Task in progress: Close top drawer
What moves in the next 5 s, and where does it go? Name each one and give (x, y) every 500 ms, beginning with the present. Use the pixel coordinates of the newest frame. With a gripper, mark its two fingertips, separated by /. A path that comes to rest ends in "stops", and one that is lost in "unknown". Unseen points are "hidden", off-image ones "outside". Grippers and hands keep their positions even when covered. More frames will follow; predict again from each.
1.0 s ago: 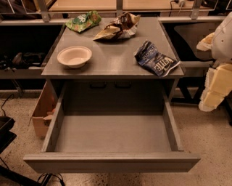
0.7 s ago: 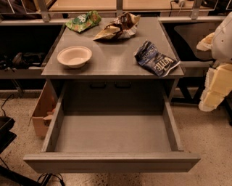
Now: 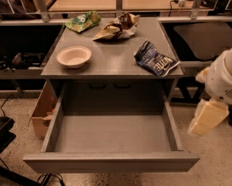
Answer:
grey top drawer: (113, 127) (113, 127) (113, 127) (113, 127) (113, 127) (113, 119) (113, 115) (113, 114) (113, 109) (113, 104) (113, 99)
robot gripper: (197, 78)/(191, 133) (191, 121)/(184, 146) (179, 162)/(180, 165) (179, 176)/(179, 180) (178, 174)/(177, 179) (175, 164)/(174, 168) (172, 155)/(170, 159) (170, 150)/(168, 154) (168, 144)/(166, 147) (166, 135)/(165, 138) (163, 127)/(162, 130)

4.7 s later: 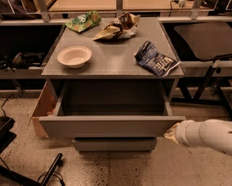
grey top drawer: (113, 102) (113, 97) (113, 93) (113, 89) (113, 86) stops
robot gripper: (166, 133)/(164, 136) (162, 125)/(161, 127) (159, 117)/(158, 119) (157, 110)/(156, 112) (156, 107)/(155, 109) (155, 104)/(154, 106) (154, 104)/(153, 106) (155, 102)/(152, 110) (156, 100)/(151, 114) (156, 98)/(151, 112) (154, 95)/(150, 106)

